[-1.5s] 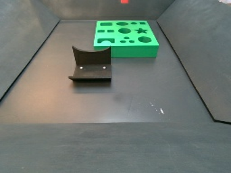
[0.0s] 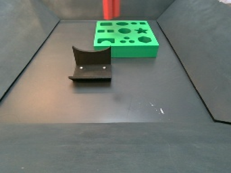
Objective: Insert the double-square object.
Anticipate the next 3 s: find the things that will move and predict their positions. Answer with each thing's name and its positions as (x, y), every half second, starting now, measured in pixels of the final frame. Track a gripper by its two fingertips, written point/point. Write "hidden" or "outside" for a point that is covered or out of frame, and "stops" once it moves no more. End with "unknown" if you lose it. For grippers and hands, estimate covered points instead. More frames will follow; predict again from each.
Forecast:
red double-square peg: (111, 5) (106, 6) (103, 8) (104, 11) (107, 15) (108, 20) (109, 23)
robot gripper: outside outside outside outside (111, 6)/(111, 3) (113, 12)/(113, 10) (113, 15)/(113, 13)

